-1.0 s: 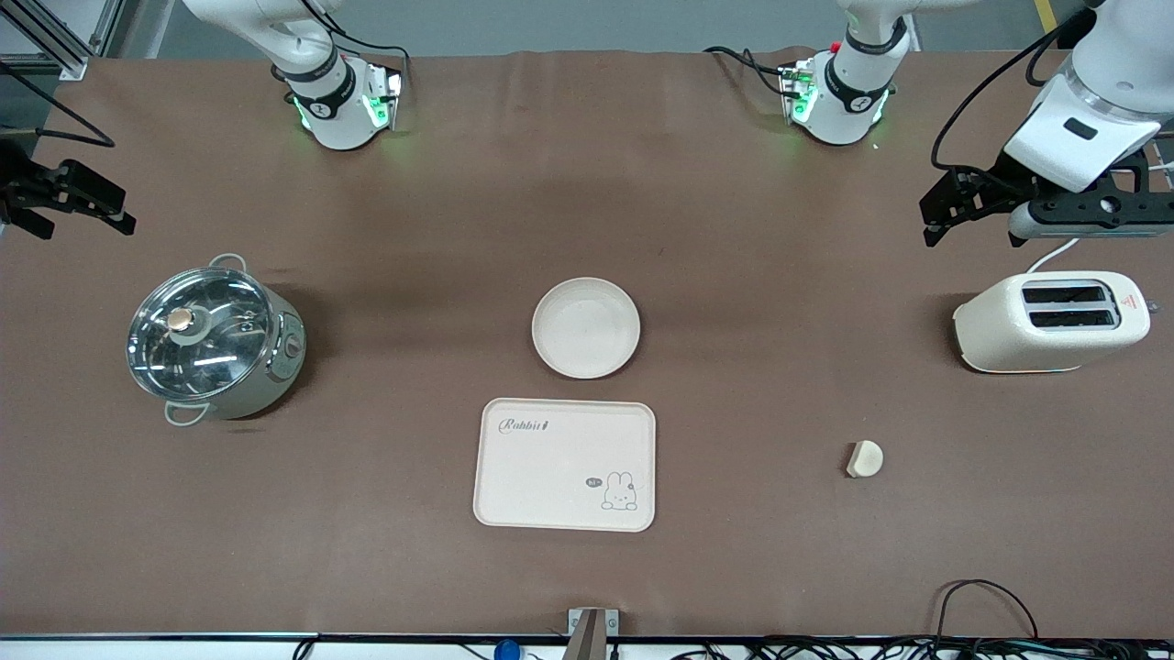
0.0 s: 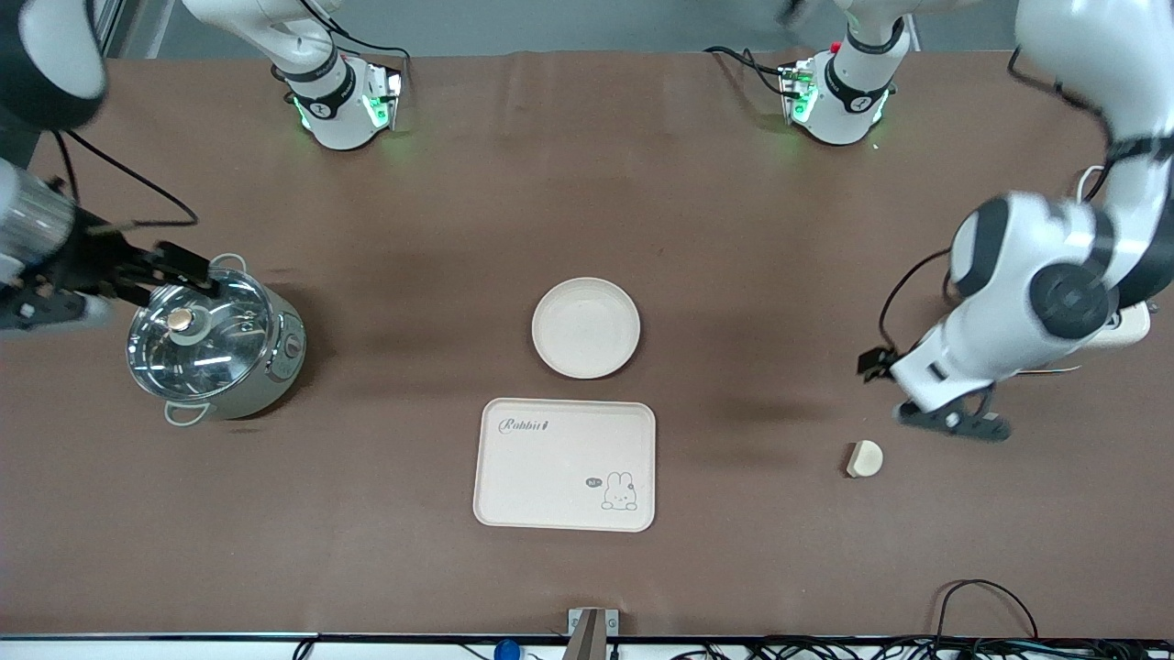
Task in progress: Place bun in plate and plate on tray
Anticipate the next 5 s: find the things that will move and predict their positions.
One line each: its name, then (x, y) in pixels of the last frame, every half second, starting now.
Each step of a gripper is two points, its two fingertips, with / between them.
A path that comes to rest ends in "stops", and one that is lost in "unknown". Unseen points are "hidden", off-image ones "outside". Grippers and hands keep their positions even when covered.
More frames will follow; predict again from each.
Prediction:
small cream bun: (864, 458) (864, 458) (861, 459) (842, 462) hidden hidden hidden hidden (578, 328) stops
robot's left gripper: (869, 377)/(930, 389) (839, 438)/(888, 464) (859, 453)/(884, 469) (830, 452)/(834, 454) (680, 371)/(684, 371) (586, 330)/(601, 324) (574, 339)/(617, 320) (571, 337)/(615, 318) (656, 386)/(707, 373) (824, 403)/(887, 401) (912, 351)/(984, 355)
robot's right gripper: (151, 299)/(214, 291) (253, 359)/(312, 347) (330, 378)/(383, 364) (406, 366)/(454, 352) (455, 351)/(496, 337) (488, 341)/(522, 330) (518, 340)/(544, 332) (525, 341)/(547, 334) (533, 340)/(547, 336) stops

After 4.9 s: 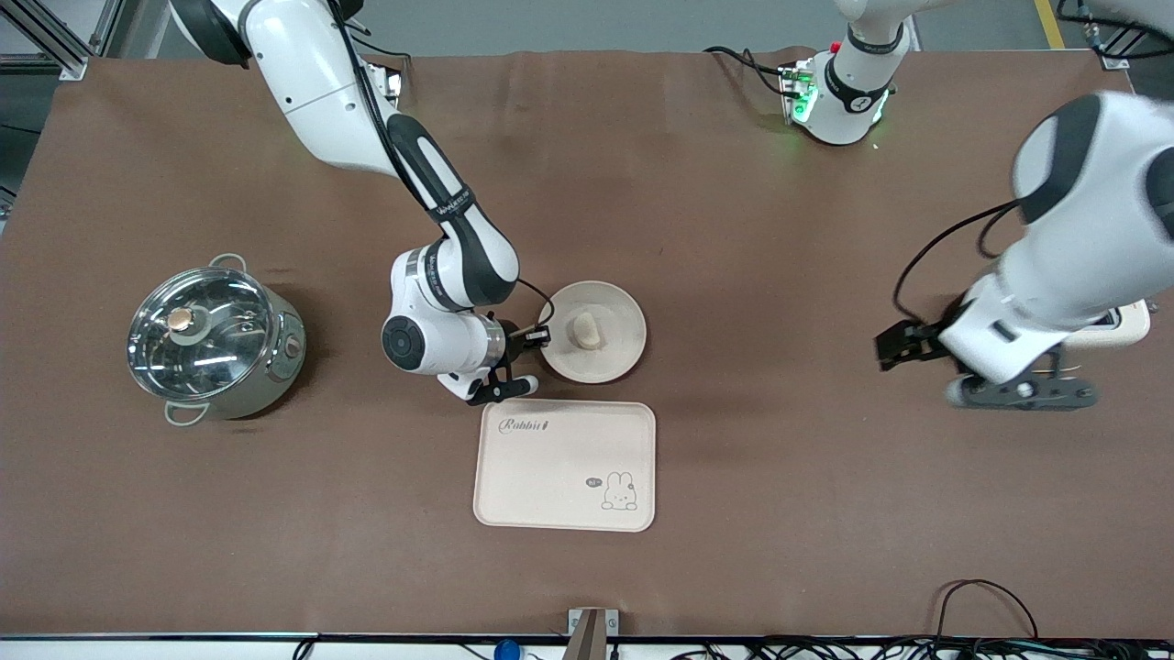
small cream bun: (585, 330) (577, 342) (565, 404) (558, 453) stops
round cream plate: (593, 332) (586, 349) (572, 410) (566, 461) stops
robot's left gripper: (884, 364)/(954, 366) (988, 277)/(1070, 282) (975, 232)/(1055, 237) (973, 242)/(1055, 247) (982, 244)/(1065, 252) (980, 244)/(1063, 252) (980, 246)/(1063, 254) (977, 242)/(1058, 246) stops
robot's right gripper: (539, 342)/(543, 341) (531, 355)/(533, 355) (512, 406)/(513, 406) (509, 458)/(511, 458) (511, 453)/(512, 453) (500, 452)/(524, 451) (386, 457)/(438, 449) (209, 395)/(272, 387) (88, 306)/(159, 296) (26, 227)/(102, 220) (37, 209)/(113, 201)

